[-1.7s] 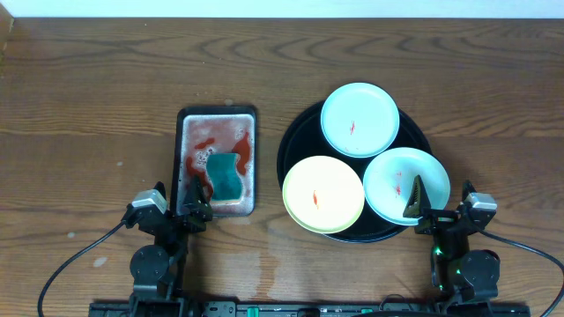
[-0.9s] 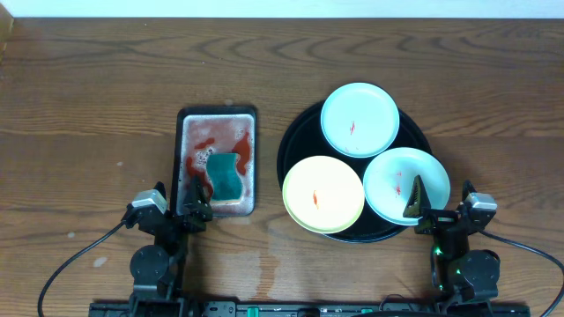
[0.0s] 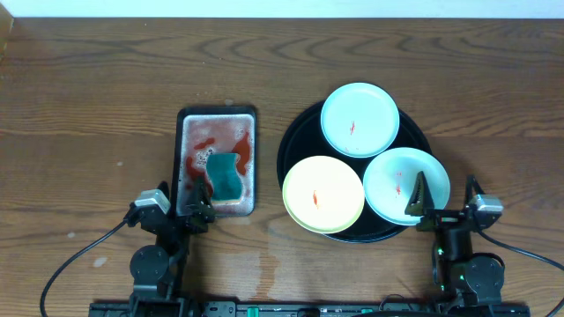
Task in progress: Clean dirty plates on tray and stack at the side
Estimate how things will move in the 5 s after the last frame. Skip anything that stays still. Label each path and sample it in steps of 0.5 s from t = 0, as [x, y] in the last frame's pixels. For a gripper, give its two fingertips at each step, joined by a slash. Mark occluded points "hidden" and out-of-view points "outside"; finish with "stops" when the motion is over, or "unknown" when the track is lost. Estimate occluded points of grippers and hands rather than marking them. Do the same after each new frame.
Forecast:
yellow plate: [323, 195] [323, 195] [323, 195] [323, 195] [322, 195] [323, 192] [327, 184] [322, 186] [321, 183] [323, 188] [324, 192]
robot's left gripper: [167, 182]/[200, 178] [167, 177]/[203, 174] [163, 165]/[202, 155] [179, 193]/[215, 182] [182, 187]/[217, 177] [184, 186]/[219, 175] [184, 186]/[219, 175] [185, 188]/[220, 178] [185, 186]/[220, 176] [187, 182]/[219, 173] [206, 187]/[232, 181]
robot's right gripper: [420, 173]/[465, 176] [414, 178]/[464, 173] [393, 144]/[439, 143] [359, 199]/[375, 200] [353, 216]/[363, 219] [361, 191]/[361, 191] [353, 186]/[364, 186] [354, 201]/[362, 202] [345, 199]/[359, 197] [360, 192]/[360, 192] [361, 191]/[361, 191]

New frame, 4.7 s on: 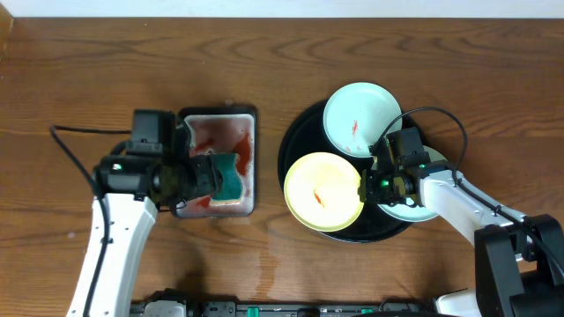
green and yellow sponge: [225, 177] [225, 177] [226, 179] [225, 183] [221, 181] [223, 173] [254, 162] [310, 166] [313, 170] [316, 174] [321, 173]
robot's left gripper: [194, 185]/[221, 177] [215, 180]/[231, 177] [224, 181]/[226, 181] [211, 180]/[232, 173] [219, 183]/[221, 182] [214, 175]/[216, 175] [258, 158]/[260, 158] [319, 168]/[321, 168] [329, 190]/[331, 190] [299, 173]/[300, 174] [347, 181]/[349, 181]

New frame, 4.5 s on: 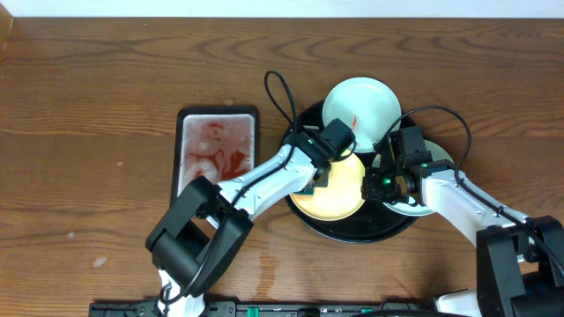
yellow plate: [326, 182] [327, 183] [328, 184] [329, 185] [329, 187] [329, 189] [336, 181] [336, 174] [329, 172] [322, 170] [319, 169]
green and yellow sponge: [316, 174] [321, 173] [326, 172] [330, 171] [283, 166] [234, 161] [226, 171] [232, 177] stops
robot's left gripper: [299, 173]/[300, 174] [347, 181]/[349, 181] [329, 190]/[331, 190] [295, 178]/[297, 178] [277, 161]/[279, 161] [211, 159]/[215, 158] [199, 158]/[228, 150] [191, 164]/[230, 154] stops
robot's right gripper: [365, 190]/[365, 190] [367, 189]/[367, 189] [367, 189]/[367, 189] [366, 190]/[366, 190] [367, 190]/[367, 190] [367, 190]/[367, 190] [376, 180]/[376, 180] [380, 159]/[380, 159] [361, 159]/[361, 159] [355, 159]/[355, 159] [351, 157]/[351, 157]

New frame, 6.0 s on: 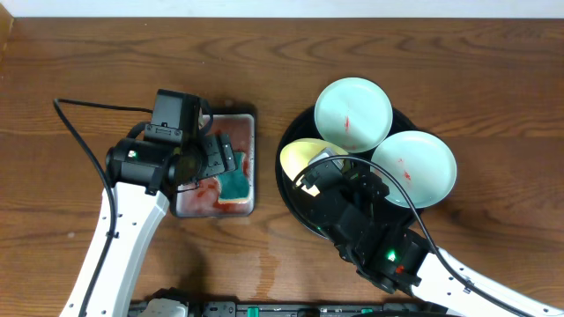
yellow plate: [319, 169] [352, 156] [408, 148] [501, 149] [505, 160] stops
light blue plate: [413, 169] [413, 169] [413, 169] [413, 169] [413, 169] [413, 169] [403, 173] [378, 181] [361, 188] [354, 190] [348, 192]
robot's left gripper: [191, 164]/[230, 154] [191, 164]/[230, 154] [191, 164]/[230, 154] [191, 164]/[230, 154] [191, 164]/[230, 154] [191, 164]/[230, 154] [191, 164]/[230, 154] [191, 164]/[230, 154] [191, 164]/[230, 154] [191, 163]/[230, 152] [210, 175]/[237, 167]
robot's right gripper: [351, 157]/[351, 157] [372, 152]/[372, 152] [446, 144]/[446, 144] [540, 178]/[540, 178] [527, 158]/[534, 181] [444, 152]/[466, 165] [454, 179]/[454, 179] [447, 178]/[447, 178] [386, 199]/[386, 199] [383, 183]/[399, 183] [386, 186]/[402, 184]

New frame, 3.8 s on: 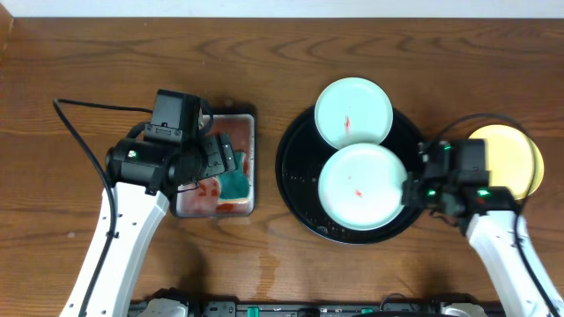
light blue plate: [363, 187] [357, 189] [351, 191] [345, 193] [345, 193] [345, 193] [345, 193] [345, 193] [346, 191] [345, 189] [343, 187]
light blue plate: [353, 115] [353, 115] [353, 115] [353, 115] [353, 115] [353, 115] [353, 115] [353, 115] [353, 115] [359, 115] [365, 115]
green and yellow sponge: [232, 177] [232, 177] [232, 177] [232, 177] [232, 182] [231, 185] [229, 187] [266, 168] [324, 175] [334, 179] [331, 179]
robot's left gripper: [191, 164]/[230, 154] [191, 164]/[230, 154] [197, 163]/[230, 154] [223, 186]/[239, 181] [222, 189]/[239, 183] [222, 186]/[241, 180] [227, 189]/[229, 188] [261, 158]/[264, 158] [327, 175]/[329, 175] [356, 198]/[358, 198] [305, 183]/[307, 183]
robot's right gripper: [402, 187]/[402, 187] [378, 188]/[391, 191] [387, 188]/[402, 187] [387, 185]/[401, 184] [387, 185]/[401, 184] [387, 185]/[401, 184] [392, 187]/[403, 186] [378, 186]/[394, 187] [382, 186]/[382, 186] [383, 187]/[383, 187] [380, 191]/[380, 191]

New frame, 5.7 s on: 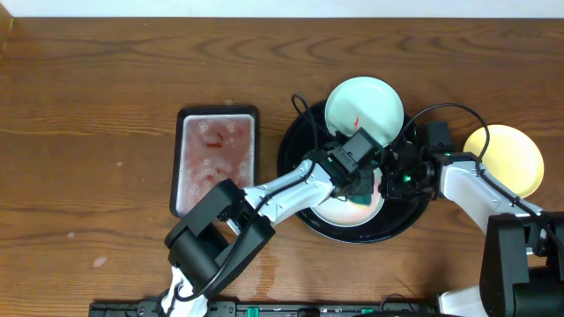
light blue plate: [345, 188] [345, 188] [344, 188] [344, 188] [345, 189] [351, 187] [355, 179] [348, 177] stops
green and yellow sponge: [362, 183] [344, 188] [321, 149] [274, 147] [227, 164] [224, 174] stops
robot's left gripper: [362, 184]/[364, 184] [332, 189]/[334, 189] [309, 167]/[311, 167] [266, 148]/[268, 148] [215, 159]/[220, 158] [199, 158]/[233, 151] [195, 162]/[233, 154] stops
robot's right gripper: [382, 190]/[382, 190] [382, 190]/[382, 190] [381, 190]/[381, 190] [382, 190]/[382, 190] [381, 190]/[381, 190] [390, 180]/[390, 180] [404, 165]/[404, 165] [386, 166]/[386, 166] [372, 173]/[372, 173] stops

